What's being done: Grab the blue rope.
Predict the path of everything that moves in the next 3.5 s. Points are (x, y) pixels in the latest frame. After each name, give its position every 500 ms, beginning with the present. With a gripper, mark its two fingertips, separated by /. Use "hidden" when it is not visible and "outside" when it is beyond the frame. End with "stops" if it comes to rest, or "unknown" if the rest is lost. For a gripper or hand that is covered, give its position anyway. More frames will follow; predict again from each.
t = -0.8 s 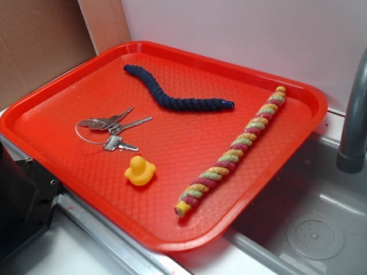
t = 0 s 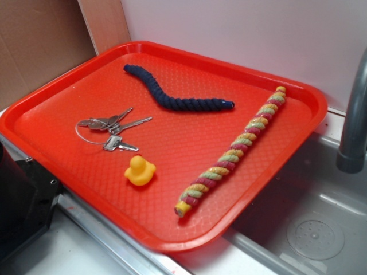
blue rope: (170, 102) (170, 102) (170, 102) (170, 102) (170, 102) (171, 102) (154, 90) (113, 60)
robot's right gripper: outside (52, 8)/outside (107, 48)/(149, 32) (131, 84)/(170, 70) (146, 97)/(177, 84) (156, 95)/(171, 89) (148, 86)/(164, 82) (121, 37)/(137, 40)

